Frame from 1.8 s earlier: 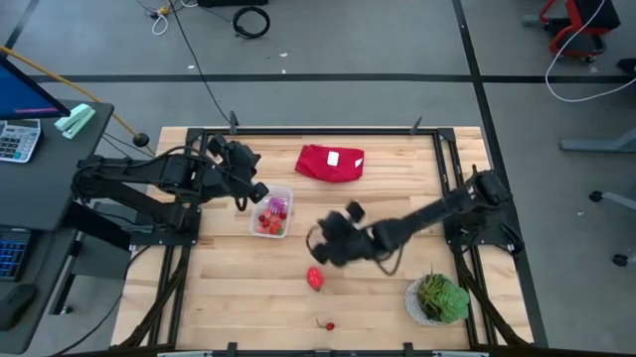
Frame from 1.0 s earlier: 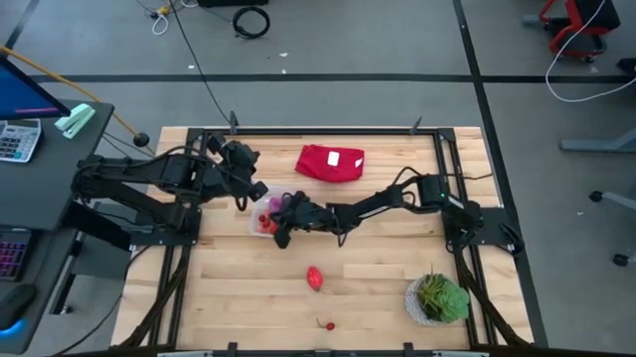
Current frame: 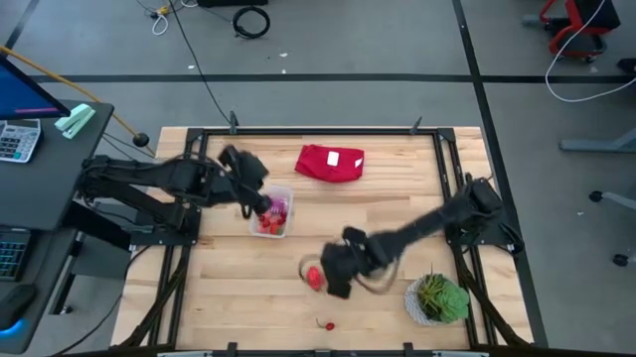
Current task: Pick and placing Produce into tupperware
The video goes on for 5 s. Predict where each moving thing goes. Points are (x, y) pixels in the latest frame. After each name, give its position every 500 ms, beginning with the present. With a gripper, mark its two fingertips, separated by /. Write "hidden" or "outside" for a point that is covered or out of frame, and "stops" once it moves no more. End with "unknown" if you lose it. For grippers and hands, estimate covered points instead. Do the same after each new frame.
robot's left gripper: (267, 171)/(268, 172) (291, 248)/(291, 249) (306, 282)/(306, 292) (308, 294)/(309, 305) (310, 317)/(309, 326) (323, 321)/(322, 330) (333, 315)/(333, 326) (329, 324)/(329, 334) (329, 325)/(328, 333) (329, 314)/(329, 321) (277, 220)/(281, 226)
robot's right gripper: (331, 265)/(333, 259) (347, 296)/(349, 289) (348, 294)/(349, 288) (345, 289)/(347, 283) (341, 284)/(344, 279) (342, 286)/(344, 280) (342, 286)/(345, 281) (342, 286)/(345, 281) (342, 286)/(345, 281) (344, 288)/(346, 282) (351, 302)/(352, 296)

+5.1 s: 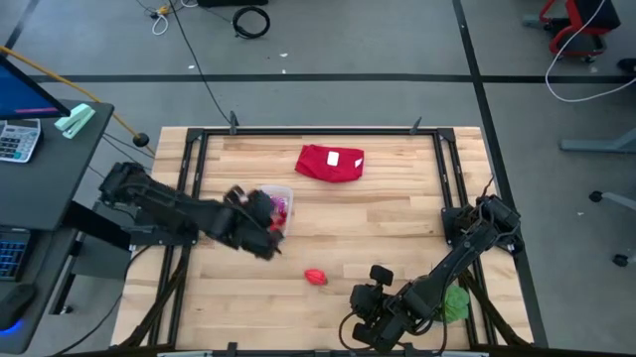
robot's left gripper: (266, 208)/(271, 213) (268, 200)/(272, 204) (266, 209)/(270, 212) (268, 208)/(275, 214) (297, 227)/(302, 233) (295, 244)/(298, 252) (297, 249)/(299, 257) (307, 277)/(304, 291) (317, 267)/(313, 284) stops

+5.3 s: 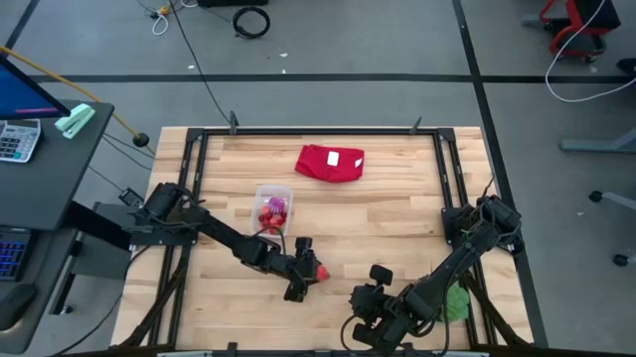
large red strawberry: (318, 273) (298, 248) (277, 224) (273, 217) (274, 215) hidden (274, 214) stops
robot's left gripper: (320, 265)/(318, 281) (315, 245)/(317, 261) (264, 207)/(274, 219) (264, 206)/(275, 217) (274, 209)/(285, 222) (278, 231)/(282, 248) (243, 206)/(252, 222) (218, 188)/(228, 203) (206, 181)/(210, 194) (224, 205)/(219, 220) (224, 214)/(216, 229)
robot's right gripper: (349, 301)/(351, 295) (349, 301)/(351, 295) (349, 303)/(350, 297) (348, 302)/(350, 296) (348, 302)/(350, 296) (350, 307)/(351, 301) (345, 294)/(346, 288) (369, 226)/(371, 220) (398, 225)/(399, 220) (392, 231)/(390, 225) (384, 218)/(383, 212)

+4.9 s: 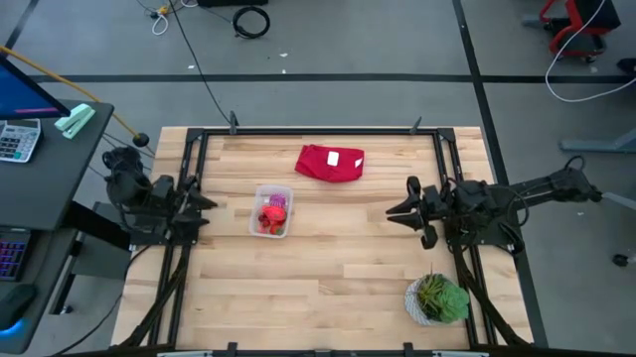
robot's left gripper: (217, 206)/(210, 221) (231, 216)/(225, 231) (235, 208)/(230, 223) (243, 210)/(240, 224) (244, 210)/(241, 223) (244, 211)/(241, 223) (244, 211)/(241, 223) (245, 212)/(242, 225) (245, 214)/(243, 226) (248, 224)/(244, 236) (248, 224)/(245, 237)
robot's right gripper: (387, 219)/(385, 213) (381, 207)/(381, 202) (376, 192)/(374, 187) (370, 195)/(368, 190) (379, 209)/(377, 204) (394, 209)/(392, 205) (391, 204)/(390, 199) (392, 186)/(394, 183) stops

